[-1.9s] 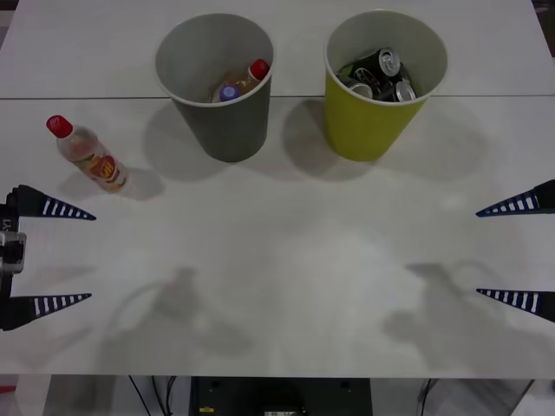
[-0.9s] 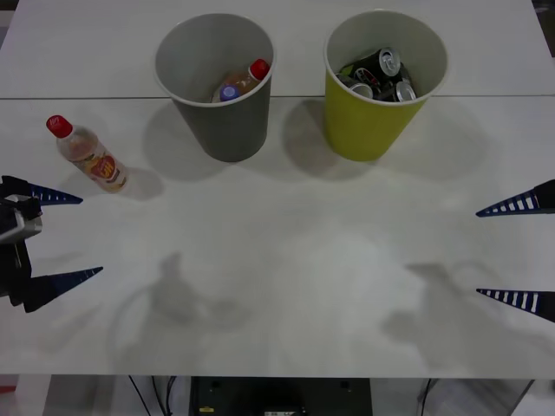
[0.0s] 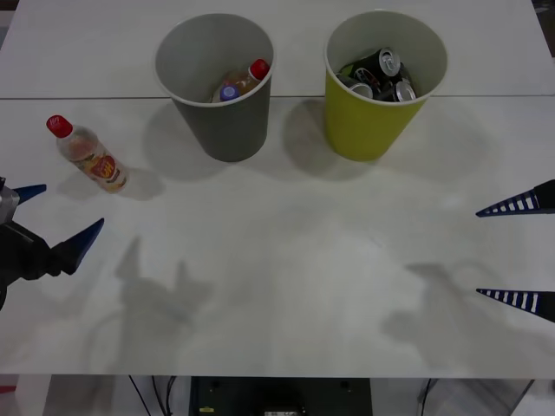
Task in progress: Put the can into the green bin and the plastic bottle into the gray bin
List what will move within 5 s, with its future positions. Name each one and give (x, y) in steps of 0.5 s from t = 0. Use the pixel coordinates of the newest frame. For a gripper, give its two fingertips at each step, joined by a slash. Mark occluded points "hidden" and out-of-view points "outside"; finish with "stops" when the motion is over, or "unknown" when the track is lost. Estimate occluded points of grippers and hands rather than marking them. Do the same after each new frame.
clear plastic bottle with red cap: (90, 158) (90, 158) (90, 158) (90, 158) (90, 158) (89, 157) (87, 156) (86, 154) (86, 147) (82, 141) (66, 141)
left gripper: (46, 186)/(104, 218) (32, 183)/(92, 205) (34, 180)/(94, 192) (40, 174)/(98, 182) (52, 165)/(110, 173) (60, 155)/(115, 164) (63, 145)/(115, 153) (70, 138)/(113, 145) (83, 139)/(108, 144) (81, 137)/(105, 142) (74, 141)/(91, 151)

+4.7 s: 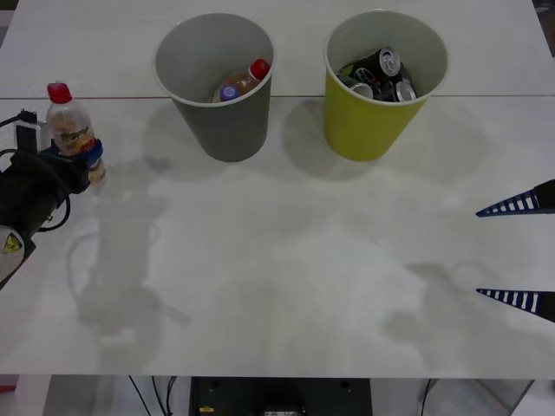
clear plastic bottle with red cap: (75, 135) (59, 144) (57, 133) (81, 91) (107, 52) (140, 35) (174, 18) (196, 18) (207, 36) (217, 54) (219, 58)
left gripper: (77, 134)/(99, 140) (71, 146)/(85, 159) (74, 141)/(85, 154) (97, 102)/(108, 113) (122, 66)/(133, 74) (155, 45)/(166, 52) (189, 24)/(198, 31) (181, 27)/(192, 42) (125, 57)/(142, 90) (70, 88)/(92, 139) (55, 129)/(69, 189)

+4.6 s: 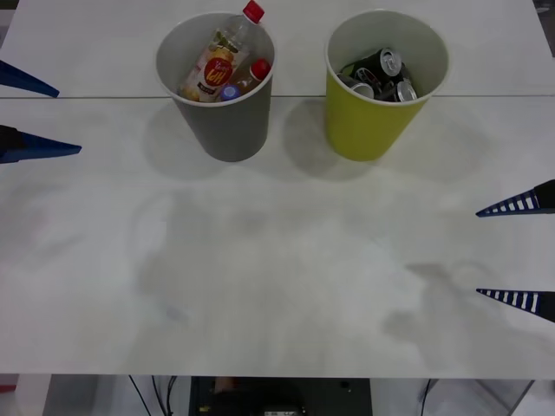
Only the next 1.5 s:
left gripper: (59, 94)/(82, 148) (54, 137)/(66, 200) (50, 181)/(51, 251) (45, 222)/(37, 299)

